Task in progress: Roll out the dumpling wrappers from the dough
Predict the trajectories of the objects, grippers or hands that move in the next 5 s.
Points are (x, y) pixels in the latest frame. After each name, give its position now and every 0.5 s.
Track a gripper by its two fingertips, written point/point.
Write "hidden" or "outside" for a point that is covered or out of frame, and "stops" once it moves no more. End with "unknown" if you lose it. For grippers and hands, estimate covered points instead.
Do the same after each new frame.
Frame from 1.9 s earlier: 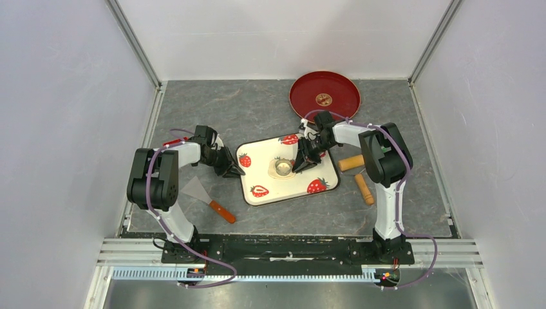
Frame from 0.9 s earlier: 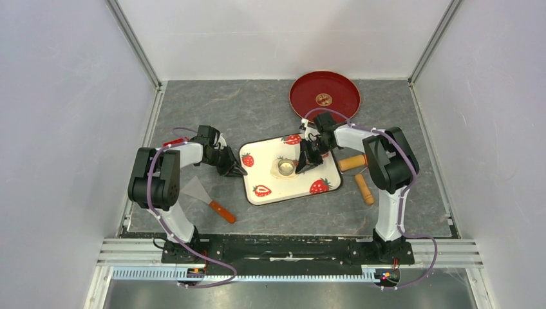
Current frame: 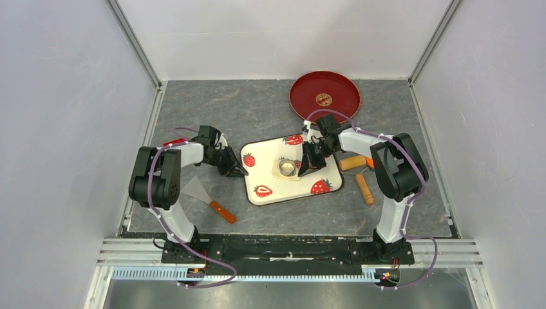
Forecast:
dough trimming strip: (286, 171) (288, 172) (287, 173) (285, 173) (282, 177) (283, 178) (284, 180) (281, 181) (274, 182) (263, 172) (277, 151)
robot's right gripper: (299, 175)/(299, 175) (301, 180)/(302, 180) (299, 186)/(299, 186) (290, 183)/(291, 182) (273, 163)/(274, 162) (288, 182)/(298, 177) (288, 189)/(298, 183) (283, 189)/(291, 183) (278, 185)/(278, 184) (262, 167)/(262, 167) (272, 143)/(272, 143)

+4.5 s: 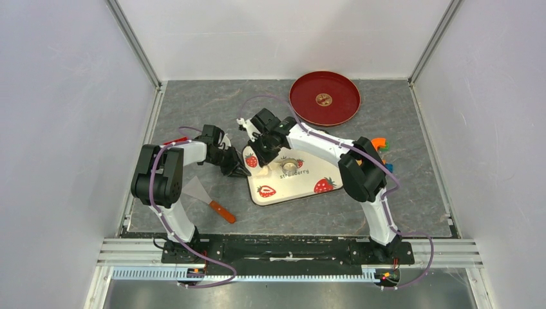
dough trimming strip: (262, 171) (278, 150) (301, 141) (323, 133) (328, 128) (319, 141) (324, 146) (326, 146) (328, 149) (330, 154) (333, 154)
robot's right gripper: (261, 165)/(261, 165) (275, 140)/(275, 140) (306, 138)/(306, 138) (323, 123)/(323, 123) (332, 112)/(332, 112) (325, 133)/(325, 133) (320, 144)/(333, 142) (313, 131)/(331, 129) (318, 163)/(338, 160) (326, 149)/(348, 143) (308, 114)/(330, 111)

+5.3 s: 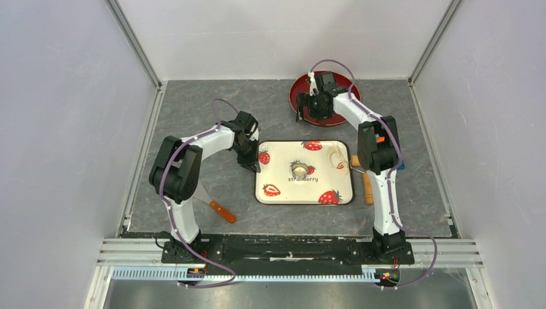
round red plate: (325, 98) (321, 105) (312, 114) stops
metal ring cutter: (299, 172) (305, 174) (306, 176) (307, 177) (308, 178) (315, 164) (326, 139) (350, 132) (362, 138) stops
robot's left gripper: (258, 171)/(258, 171) (264, 174)/(264, 174) (264, 175)/(265, 175) (264, 175)/(265, 175) (264, 175)/(265, 175) (264, 175)/(265, 175) (264, 175)/(265, 175) (264, 175)/(265, 175) (263, 175)/(266, 174) (258, 168)/(268, 165) (228, 175)/(239, 168)
robot's right gripper: (297, 121)/(316, 119) (292, 135)/(309, 133) (290, 146)/(308, 143) (306, 151)/(319, 147) (313, 180)/(320, 178) (314, 170)/(314, 170) (325, 142)/(325, 141) (365, 131)/(366, 131) (364, 139)/(375, 141) (355, 136)/(377, 142) (342, 138)/(364, 142)

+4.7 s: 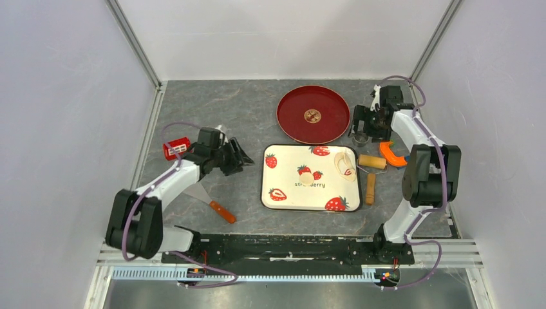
wooden-handled metal spatula: (209, 201) (209, 201) (211, 200) (219, 192) (232, 175) (234, 174) (240, 158) (250, 143) (265, 147) (272, 153) (273, 153)
robot's left gripper: (243, 168)/(253, 162) (213, 191)/(225, 184) (209, 208)/(221, 202) (219, 204)/(220, 204) (228, 180)/(238, 180) (234, 186)/(236, 186) (235, 172)/(236, 172) (246, 154)/(247, 154) (256, 160)/(257, 160) (264, 165)/(265, 166) (262, 163)/(263, 164)
robot's right gripper: (349, 136)/(371, 140) (339, 140)/(360, 143) (338, 140)/(359, 143) (338, 140)/(359, 143) (337, 140)/(358, 143) (337, 143)/(358, 146) (337, 142)/(358, 145) (334, 140)/(355, 142) (309, 129)/(326, 130) (288, 135)/(303, 135) (292, 139)/(309, 140)

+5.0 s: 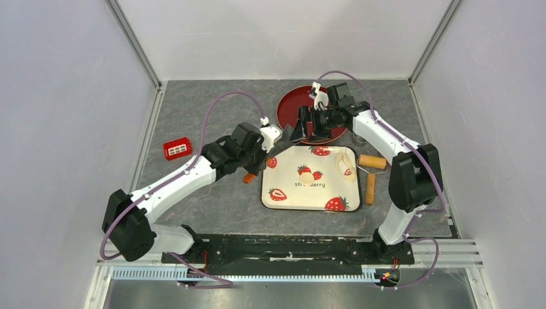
wooden-handled metal spatula: (273, 154) (270, 150) (270, 155) (269, 161) (269, 165) (268, 168) (268, 171) (269, 173) (270, 175) stops
robot's left gripper: (262, 164)/(263, 164) (261, 159)/(262, 159) (259, 163)/(260, 164) (258, 168)/(259, 169) (255, 175)/(256, 176) (256, 176)/(256, 177) (257, 175)/(257, 177) (258, 178)/(259, 179) (259, 180)/(259, 182) (259, 183)/(260, 184) (261, 184)/(261, 186)
robot's right gripper: (292, 139)/(308, 140) (297, 140)/(316, 140) (326, 150)/(347, 151) (344, 165)/(367, 167) (344, 170)/(367, 173) (342, 173)/(364, 176) (341, 176)/(362, 178) stops

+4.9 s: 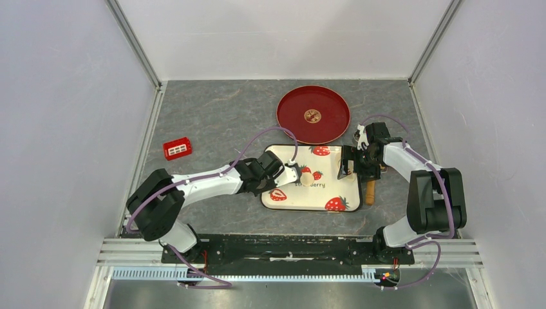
round dough wrapper: (306, 178) (306, 178) (306, 178) (306, 178) (306, 178) (308, 177) (314, 172) (320, 156) (322, 133) (324, 118) hidden
wooden-handled metal spatula: (271, 178) (271, 182) (271, 183) (274, 183) (276, 182) (279, 181) (286, 177) (293, 165) (297, 147) (300, 131) (298, 120)
robot's left gripper: (261, 184)/(261, 185) (261, 188)/(261, 190) (262, 190)/(262, 191) (264, 189)/(264, 190) (265, 188)/(265, 189) (268, 187)/(269, 188) (278, 184)/(279, 185) (283, 177)/(284, 178) (284, 167)/(285, 167) (290, 137)/(291, 138) (292, 131)/(293, 131)
robot's right gripper: (339, 177)/(360, 180) (338, 178)/(360, 181) (338, 178)/(359, 181) (338, 178)/(359, 181) (337, 178)/(358, 181) (337, 178)/(358, 181) (338, 177)/(359, 180) (339, 160)/(360, 163) (340, 143)/(357, 145) (318, 122)/(320, 122) (303, 109)/(303, 109)

